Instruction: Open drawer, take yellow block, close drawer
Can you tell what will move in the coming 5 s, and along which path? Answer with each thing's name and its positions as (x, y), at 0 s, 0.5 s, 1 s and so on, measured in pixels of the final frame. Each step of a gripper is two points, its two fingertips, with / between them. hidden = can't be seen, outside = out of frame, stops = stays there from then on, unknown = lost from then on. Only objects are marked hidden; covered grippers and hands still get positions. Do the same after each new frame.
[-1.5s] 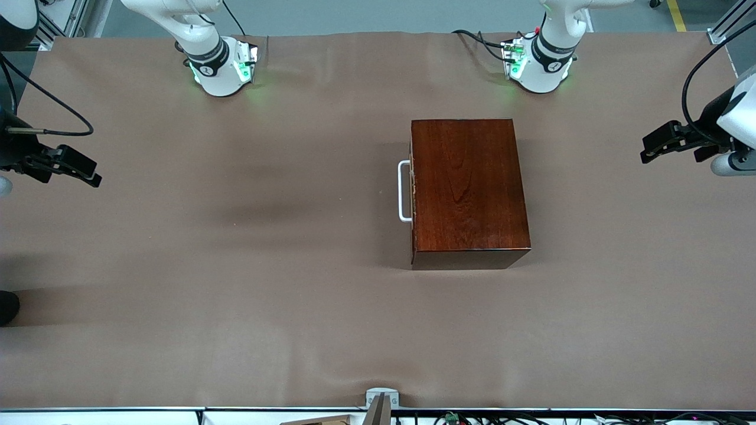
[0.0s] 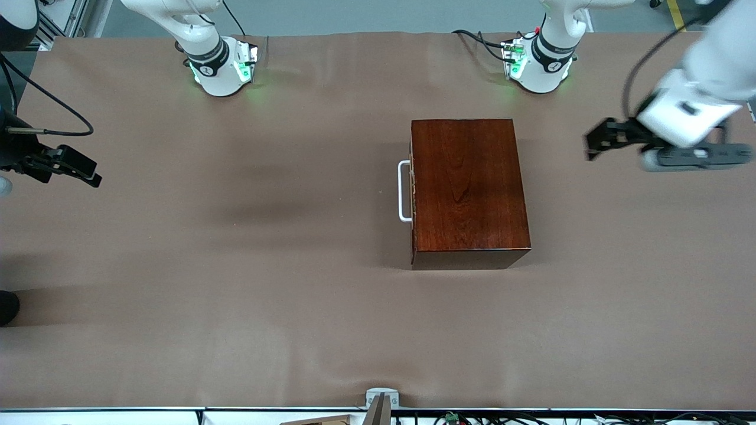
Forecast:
wooden drawer with white handle: (461, 192) (461, 192) (461, 192) (461, 192) (461, 192) (460, 192) (458, 192) (456, 192) (446, 192) (438, 192) (427, 192)
robot's left gripper: (586, 157)/(636, 155) (454, 139)/(500, 136) (358, 134)/(398, 134) (362, 157)/(396, 157) (371, 174)/(403, 174) (373, 184)/(405, 184) (370, 191)/(402, 191) (364, 194)/(397, 192) (352, 194)/(385, 192) (345, 194)/(378, 192) (334, 194)/(367, 192)

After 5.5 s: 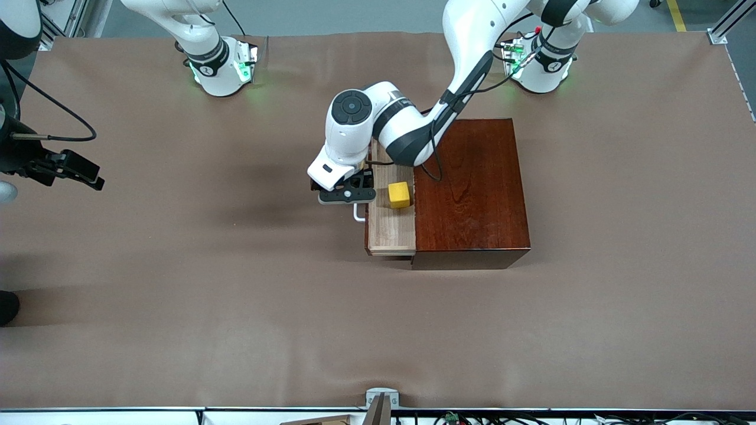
wooden drawer with white handle: (417, 192) (410, 192) (404, 192) (397, 192) stops
yellow block: (399, 195) (392, 195) (385, 195) (378, 195) stops
robot's left gripper: (324, 193)/(357, 192) (314, 190)/(348, 190) (303, 187)/(337, 188) (312, 185)/(346, 183) (370, 168)/(411, 160) (479, 160)/(525, 154) (585, 159)/(632, 155) (634, 154)/(682, 152) stops
robot's right gripper: (55, 182)/(100, 186) (55, 182)/(101, 186) (55, 182)/(101, 186) (55, 182)/(101, 186) (56, 184)/(101, 188) (60, 186)/(105, 190) (119, 210)/(163, 208) (185, 222)/(227, 215) (251, 208)/(289, 188) (326, 206)/(351, 176) (352, 218)/(362, 185)

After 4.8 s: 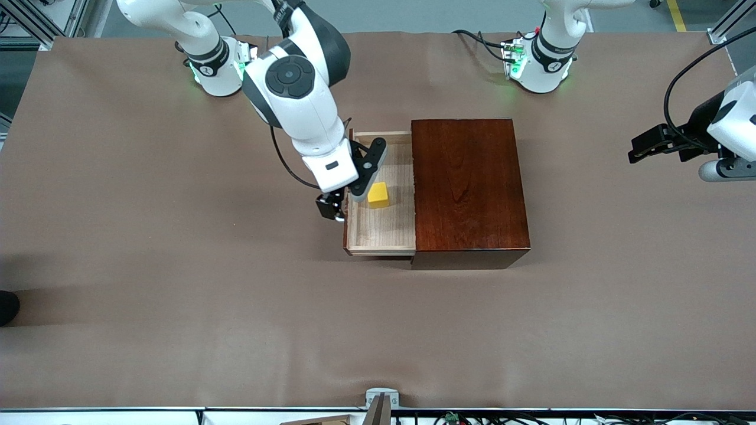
yellow block: (378, 195) (378, 195) (378, 195) (378, 195) (378, 195) (381, 194) (351, 206) (295, 219) (237, 231) (178, 243) (163, 252)
robot's left gripper: (632, 159)/(680, 157) (633, 160)/(680, 158) (632, 161)/(679, 159) (632, 161)/(679, 159) (632, 161)/(679, 159) (632, 162)/(679, 160) (632, 163)/(679, 161) (575, 151)/(623, 157) (443, 121)/(483, 143) (354, 121)/(372, 155) (325, 145)/(326, 179)
robot's right gripper: (341, 215)/(357, 181) (364, 216)/(370, 182) (380, 203)/(383, 171) (378, 206)/(381, 174) (377, 205)/(379, 184) (382, 203)/(384, 185) (352, 213)/(357, 192) (276, 247)/(289, 227) (185, 260)/(204, 245) (158, 250)/(178, 245) (150, 247)/(170, 248)

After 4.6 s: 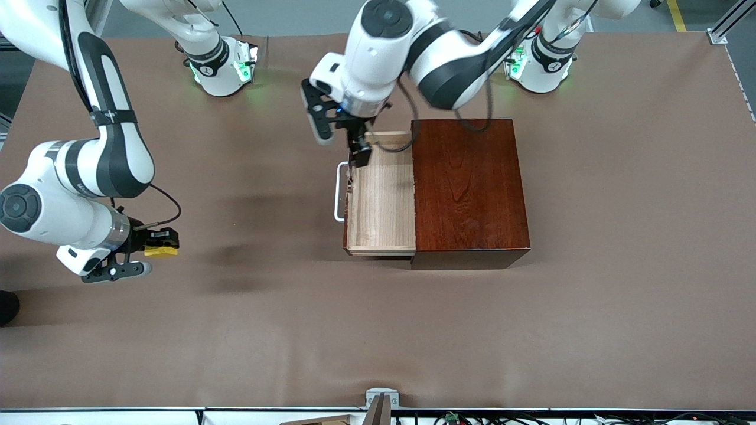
wooden drawer with white handle: (397, 192) (397, 192) (397, 192) (401, 192) (413, 192) (432, 192) (451, 192) stops
yellow block: (162, 247) (163, 254) (164, 262) (168, 267) (173, 269) stops
robot's left gripper: (339, 129)/(351, 163) (328, 154)/(328, 187) (338, 168)/(336, 200) (343, 173)/(340, 204) (364, 174)/(363, 206) (404, 175)/(405, 208) (408, 175)/(409, 209) (386, 181)/(389, 214) (393, 184)/(397, 216) (442, 167)/(462, 202) (590, 170)/(637, 200)
robot's right gripper: (155, 248)/(175, 244) (149, 249)/(169, 251) (155, 256)/(173, 259) (166, 266)/(183, 269) (163, 265)/(187, 269) (153, 263)/(184, 267) (127, 241)/(162, 244) (87, 203)/(128, 206) (73, 171)/(117, 172) (47, 155)/(95, 158) (45, 155)/(92, 159)

